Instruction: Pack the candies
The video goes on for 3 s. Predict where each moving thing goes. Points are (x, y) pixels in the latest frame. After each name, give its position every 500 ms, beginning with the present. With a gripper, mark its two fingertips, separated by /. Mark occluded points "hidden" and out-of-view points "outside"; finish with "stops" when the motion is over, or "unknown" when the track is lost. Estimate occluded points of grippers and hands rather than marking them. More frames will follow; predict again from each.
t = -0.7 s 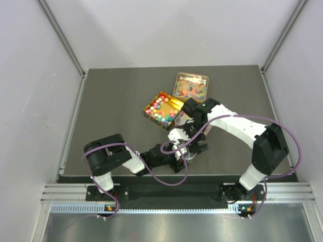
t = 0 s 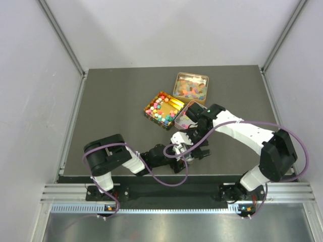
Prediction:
robot's right gripper: (199, 159)/(190, 144) (207, 167)/(198, 151) (211, 151)/(204, 135) (200, 150)/(192, 136) (195, 154)/(186, 140) (199, 157)/(190, 141) (204, 162)/(196, 147)

